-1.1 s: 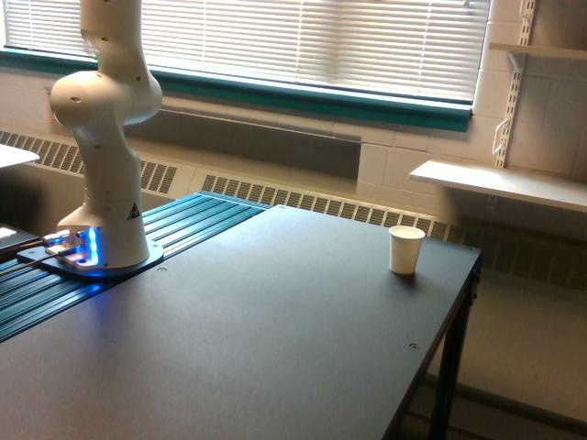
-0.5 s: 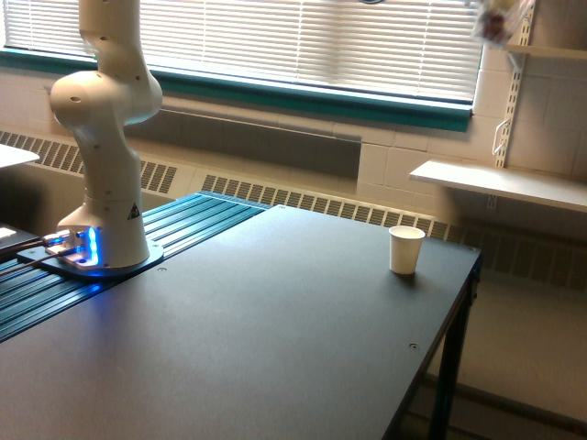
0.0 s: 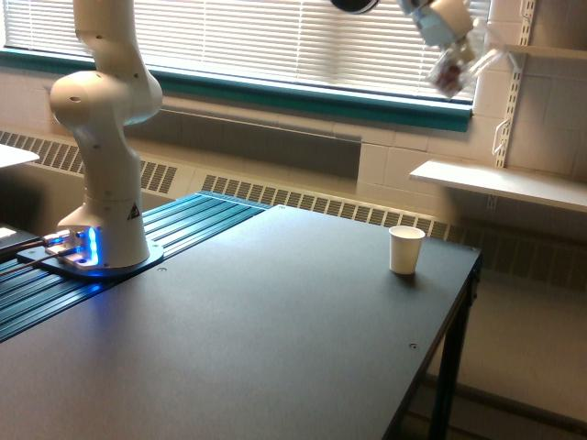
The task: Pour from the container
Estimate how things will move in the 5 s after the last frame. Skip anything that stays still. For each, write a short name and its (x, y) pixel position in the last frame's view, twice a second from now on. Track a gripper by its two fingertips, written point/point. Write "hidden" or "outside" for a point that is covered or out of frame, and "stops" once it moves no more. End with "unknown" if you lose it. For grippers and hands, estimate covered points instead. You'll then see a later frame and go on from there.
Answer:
clear plastic container: (464, 61) (432, 105) (417, 133) (403, 160) (391, 186) (379, 203) (379, 201) (379, 203) (377, 202) (375, 202) (373, 204)
small dark red pieces: (449, 78) (415, 119) (401, 145) (386, 171) (375, 196) (363, 211) (363, 208) stops
gripper: (466, 59)/(464, 60) (433, 103)/(432, 103) (405, 134)/(404, 133) (397, 158)/(396, 157) (393, 186)/(392, 185) (378, 203)/(377, 201) (378, 199)/(378, 198) (378, 203)/(378, 201) (377, 201)/(377, 199) (376, 197)/(376, 195) (372, 203)/(372, 200)

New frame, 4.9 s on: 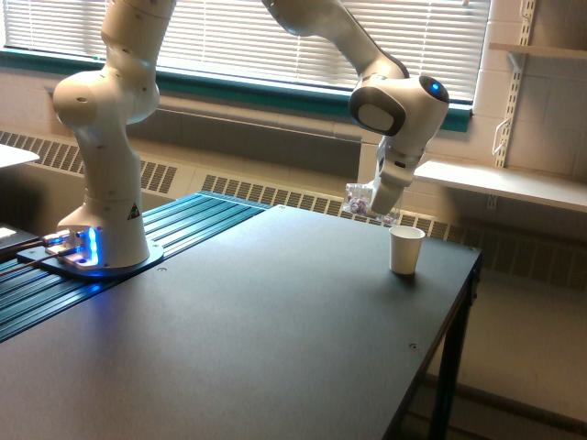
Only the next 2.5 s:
small dark red pieces: (360, 206) (363, 203) (366, 201) (368, 203) (379, 210) (392, 215)

